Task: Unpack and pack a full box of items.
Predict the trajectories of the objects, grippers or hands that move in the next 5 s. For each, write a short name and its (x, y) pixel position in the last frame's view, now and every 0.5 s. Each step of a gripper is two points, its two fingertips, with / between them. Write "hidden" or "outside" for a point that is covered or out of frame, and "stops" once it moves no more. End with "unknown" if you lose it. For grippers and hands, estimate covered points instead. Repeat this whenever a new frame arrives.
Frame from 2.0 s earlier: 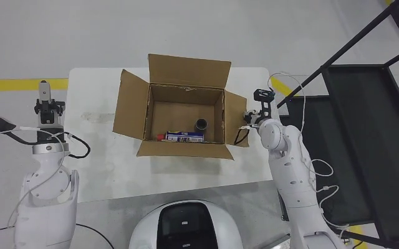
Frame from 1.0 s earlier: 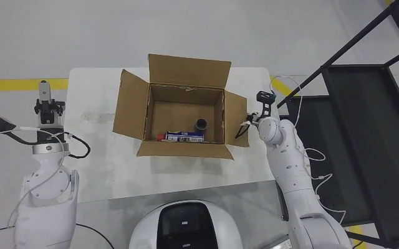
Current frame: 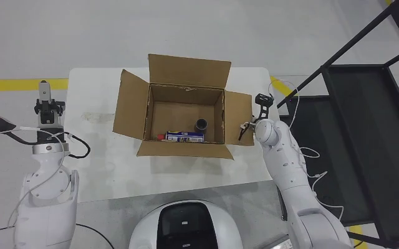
dark metal cylinder: (201, 125) (201, 125) (201, 125) (201, 125) (201, 125) (201, 125) (201, 126) (201, 126) (200, 126) (199, 122) (193, 106)
robot's right gripper: (238, 114)/(262, 122) (247, 101)/(276, 110) (244, 88)/(277, 98) (251, 69)/(285, 81) (200, 110)/(231, 106) (184, 131)/(214, 124) (184, 124)/(211, 120) (189, 125)/(215, 122) (195, 126)/(208, 124) (191, 120)/(204, 119) (185, 105)/(199, 104)

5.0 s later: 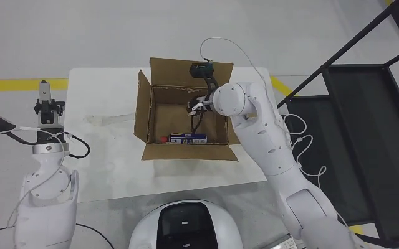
dark metal cylinder: (193, 106) (210, 102) (228, 98) (241, 103) (252, 115) (264, 127) (267, 134) stops
robot's right gripper: (185, 105)/(199, 104) (184, 104)/(198, 102) (208, 91)/(222, 91) (261, 102)/(275, 105) (269, 125)/(282, 128) (263, 122)/(274, 129) (262, 126)/(272, 134) (260, 125)/(274, 137) (262, 112)/(286, 131) (270, 94)/(299, 109) (256, 75)/(291, 84)

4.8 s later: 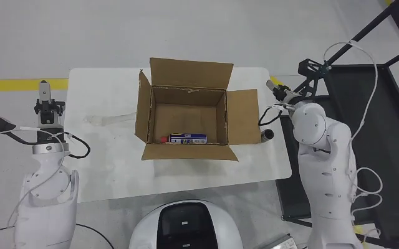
blue spray can with red cap: (185, 139) (185, 139) (185, 139) (185, 139) (185, 139) (185, 139) (185, 137) (188, 133) (189, 134) (190, 132) (190, 128)
robot's right gripper: (265, 82)/(299, 94) (226, 81)/(261, 80) (189, 107)/(219, 99) (180, 122)/(209, 112) (179, 140)/(199, 118) (184, 144)/(199, 118) (185, 147)/(197, 125) (188, 139)/(199, 123) (185, 145)/(200, 121) (188, 144)/(197, 131) (186, 138)/(195, 126)

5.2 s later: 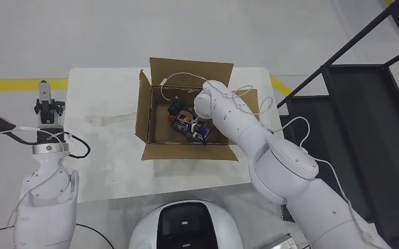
blue spray can with red cap: (190, 127) (191, 127) (190, 129) (191, 129) (190, 125) (190, 119) (193, 113) (200, 106) (204, 97) (220, 80) (251, 73)
robot's right gripper: (187, 137)/(196, 126) (188, 139)/(198, 128) (182, 140)/(198, 124) (181, 140)/(196, 127) (182, 134)/(194, 125) (180, 125)/(192, 117) (180, 115)/(193, 107) (194, 114)/(207, 104) (195, 110)/(209, 101) (199, 84)/(214, 76) (240, 82)/(257, 75)

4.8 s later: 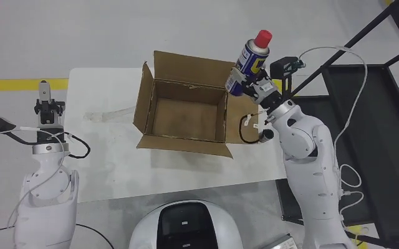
blue spray can with red cap: (247, 65) (255, 87) (271, 88) (279, 118) (273, 144) (265, 148) (259, 144) (256, 145) stops
robot's right gripper: (230, 70)/(247, 63) (238, 90)/(256, 83) (242, 88)/(259, 81) (267, 122)/(285, 111) (258, 145)/(276, 135) (253, 152)/(269, 144) (246, 143)/(262, 138) (242, 143)/(257, 139) (241, 143)/(256, 139) (240, 145)/(260, 140) (246, 144)/(275, 136)

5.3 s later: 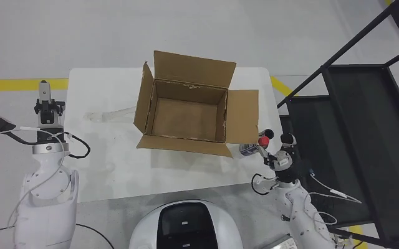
robot's right gripper: (256, 146)/(286, 131) (260, 134)/(292, 113) (252, 124)/(280, 99) (252, 124)/(280, 99) (252, 124)/(280, 99) (249, 123)/(277, 102) (281, 116)/(310, 110) (282, 118)/(313, 115) (270, 129)/(299, 133) (281, 135)/(304, 137) (267, 146)/(284, 141)

